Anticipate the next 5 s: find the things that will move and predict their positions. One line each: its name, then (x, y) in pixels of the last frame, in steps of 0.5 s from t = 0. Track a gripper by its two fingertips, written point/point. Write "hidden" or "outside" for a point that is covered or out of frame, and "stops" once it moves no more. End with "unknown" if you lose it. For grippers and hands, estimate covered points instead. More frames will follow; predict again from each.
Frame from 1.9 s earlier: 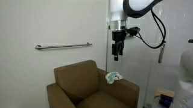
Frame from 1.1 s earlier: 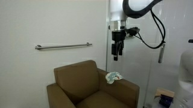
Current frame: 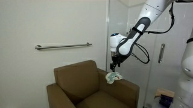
white and teal patterned cloth: (113, 77) (113, 77) (113, 77) (113, 77) (113, 77) (113, 77) (113, 77) (113, 77) (113, 77) (113, 77) (110, 73)
gripper: (119, 67)/(114, 72) (117, 66)/(112, 71) (111, 64)/(107, 69) (116, 68)/(111, 72) (115, 68)/(110, 71) (111, 72)/(107, 75) (114, 75)/(109, 78) (113, 76)/(110, 78) (111, 77)/(110, 78) (111, 77)/(110, 78) (109, 68)/(108, 69)

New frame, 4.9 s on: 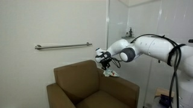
white and teal patterned cloth: (110, 73) (110, 71) (106, 69) (104, 71) (107, 74) (112, 75) (115, 76) (114, 75) (107, 68) (107, 72) (108, 75)
gripper: (109, 70)/(108, 71) (111, 64)/(110, 65) (105, 67)/(104, 67) (103, 69)/(103, 69) (106, 74)/(106, 75) (112, 74)/(112, 74) (114, 75)/(114, 75) (112, 73)/(112, 73) (106, 64)/(106, 64) (106, 70)/(106, 70) (108, 76)/(108, 76)

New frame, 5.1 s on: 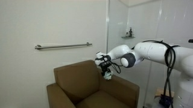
white and teal patterned cloth: (108, 75) (113, 76) (115, 76) (108, 70) (106, 73) (105, 74) (109, 74) (112, 73) (108, 68) (105, 70) (106, 73)
gripper: (108, 76)/(108, 76) (114, 76)/(113, 77) (115, 75)/(115, 76) (107, 64)/(106, 65) (104, 69)/(104, 69) (106, 74)/(105, 74) (111, 74)/(111, 74) (114, 73)/(114, 73) (108, 64)/(108, 65) (106, 65)/(105, 66) (108, 73)/(108, 73)

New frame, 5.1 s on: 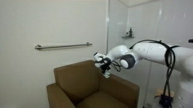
white and teal patterned cloth: (107, 74) (112, 75) (113, 73) (108, 68) (106, 70) (109, 72) (112, 74) (116, 74) (112, 69) (106, 70) (107, 73)
gripper: (108, 73)/(108, 73) (114, 73)/(113, 74) (114, 70)/(114, 70) (107, 63)/(107, 63) (107, 67)/(106, 67) (108, 73)/(108, 74) (112, 73)/(112, 73) (118, 72)/(118, 72) (112, 63)/(112, 63) (107, 66)/(107, 66) (109, 73)/(108, 73)

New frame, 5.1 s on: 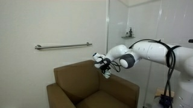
white and teal patterned cloth: (107, 74) (110, 74) (113, 73) (111, 68) (113, 70) (117, 75) (120, 80) (126, 81) (121, 76) (114, 73) (118, 76)
gripper: (109, 73)/(108, 73) (111, 73)/(111, 73) (114, 70)/(114, 70) (112, 63)/(112, 63) (112, 68)/(112, 68) (115, 76)/(115, 76) (121, 79)/(121, 79) (129, 80)/(129, 80) (120, 70)/(120, 71) (115, 70)/(114, 70) (119, 76)/(119, 76)

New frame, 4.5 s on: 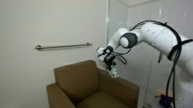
white and teal patterned cloth: (114, 73) (118, 76) (122, 79) (127, 78) (118, 70) (114, 74) (116, 77) (122, 79) (124, 77) (114, 69) (112, 74)
gripper: (114, 69)/(114, 69) (119, 76)/(118, 76) (125, 78)/(125, 78) (131, 76)/(131, 76) (118, 64)/(117, 64) (115, 71)/(115, 71) (117, 76)/(117, 76) (124, 77)/(124, 78) (126, 73)/(125, 73) (115, 64)/(114, 64) (114, 73)/(113, 73)

